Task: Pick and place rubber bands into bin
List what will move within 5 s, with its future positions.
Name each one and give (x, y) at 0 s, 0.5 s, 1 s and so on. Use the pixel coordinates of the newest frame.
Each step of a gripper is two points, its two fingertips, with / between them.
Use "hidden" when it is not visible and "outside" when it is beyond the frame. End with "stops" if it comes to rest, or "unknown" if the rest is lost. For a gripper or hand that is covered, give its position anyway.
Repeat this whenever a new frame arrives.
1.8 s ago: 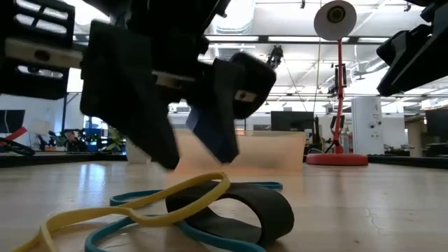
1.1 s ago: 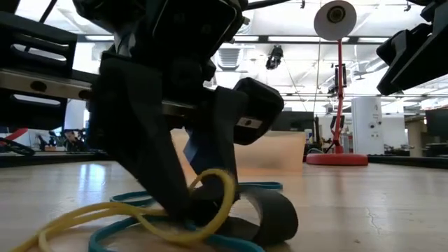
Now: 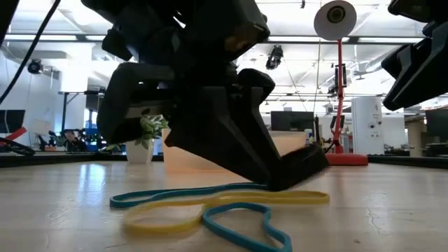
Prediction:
wide black rubber band: (298, 168) (297, 172) (291, 158) (272, 133) (241, 127) (222, 124) hidden hidden hidden hidden hidden
robot's left gripper: (281, 157)/(270, 164) (283, 156)/(275, 163) (279, 172)/(278, 173) (285, 105)/(285, 105) (242, 115)/(242, 115) (216, 135)/(216, 135) (216, 134)/(216, 136) (215, 132)/(213, 136) (209, 96)/(202, 94) (201, 125)/(190, 123) (199, 160)/(186, 160)
robot's right gripper: (394, 107)/(385, 109) (393, 106)/(385, 108) (393, 106)/(386, 108) (392, 106)/(386, 108) (392, 107)/(386, 109) (392, 107)/(385, 109) (392, 110)/(386, 112) (392, 110)/(386, 111) (393, 114)/(387, 116) stops

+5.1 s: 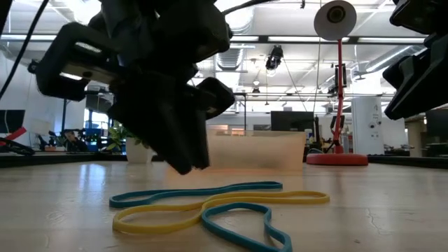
teal rubber band: (195, 193) (195, 193) (196, 193) (197, 193) (200, 191) (210, 185) (236, 171) (239, 178) stops
robot's left gripper: (207, 160)/(194, 161) (208, 161)/(195, 162) (209, 184)/(194, 186) (206, 206)/(195, 211) outside (209, 236)/(209, 236) (233, 159)/(233, 159) (240, 107)/(240, 107) (236, 148)/(231, 152) (241, 164)/(234, 169) (239, 188)/(230, 192)

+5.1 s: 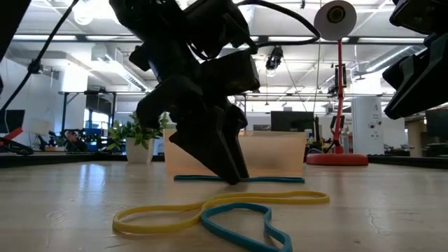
teal rubber band: (239, 178) (239, 179) (240, 179) (241, 179) (242, 177) (242, 163) (242, 145) (240, 119) (239, 93) (227, 105) (229, 116)
robot's left gripper: (237, 190)/(228, 193) (230, 194)/(220, 194) (226, 196)/(225, 197) (229, 196)/(228, 196) (243, 177)/(243, 177) (249, 142)/(248, 142) (252, 130)/(252, 130) (259, 102)/(259, 102) (248, 56)/(248, 56) (230, 89)/(230, 89) (231, 103)/(231, 103)
robot's right gripper: (392, 116)/(387, 117) (392, 116)/(387, 117) (392, 116)/(387, 117) (392, 116)/(387, 117) (392, 117)/(387, 119) (393, 119)/(387, 120) (393, 120)/(388, 121) (393, 122)/(388, 123) (394, 125)/(389, 126) stops

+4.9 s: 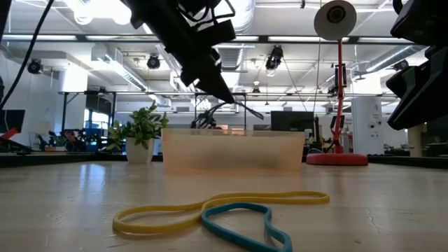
teal rubber band: (230, 114) (224, 125) hidden hidden hidden hidden hidden hidden hidden hidden hidden
yellow rubber band: (218, 209) (218, 209) (218, 209) (218, 209) (218, 209) (218, 209) (224, 209) (228, 201) (249, 208) (239, 212) (229, 216)
robot's left gripper: (231, 100)/(231, 100) (231, 107)/(231, 108) (237, 101)/(235, 102) (218, 84)/(204, 81) (167, 132)/(133, 126) (165, 193)/(125, 192) (185, 192)/(150, 194) (185, 221)/(166, 224) (179, 246)/(179, 246) (207, 144)/(207, 144) (203, 177)/(184, 178)

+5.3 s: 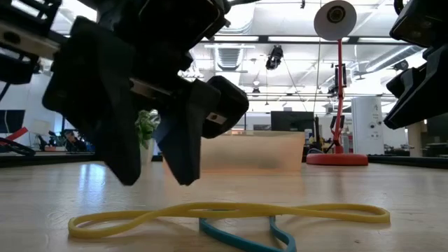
yellow rubber band: (229, 216) (229, 216) (229, 216) (232, 217) (235, 217) (241, 215) (258, 206) (276, 197) (274, 163) (274, 135) (286, 145)
teal rubber band: (249, 230) (249, 230) (249, 230) (254, 230) (259, 230) (266, 229) (278, 227) (290, 225) (299, 195) (307, 168) (309, 169)
robot's left gripper: (197, 167)/(152, 160) (215, 189)/(179, 180) (221, 181)/(183, 167) (229, 183)/(199, 176) (239, 224)/(211, 226) (240, 224)/(226, 225) (248, 217)/(237, 217) (265, 171)/(265, 171) (295, 49)/(295, 49) (287, 104)/(287, 104) (286, 113)/(286, 113)

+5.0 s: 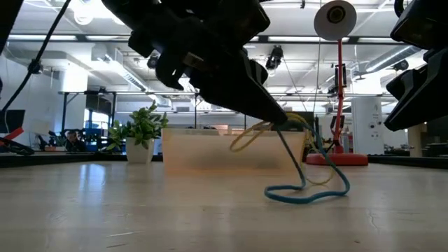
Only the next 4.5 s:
yellow rubber band: (286, 145) (276, 163) (276, 161) (271, 118) (250, 121) (229, 124) (223, 125) (225, 125) stops
teal rubber band: (309, 169) (293, 190) stops
robot's left gripper: (286, 113)/(286, 113) (274, 163)/(271, 164) (274, 155)/(273, 156) (281, 101)/(281, 101) (244, 91)/(244, 91) (224, 113)/(224, 113) (224, 117)/(224, 117) (236, 104)/(236, 104) (233, 110)/(233, 110) (230, 121)/(230, 121)

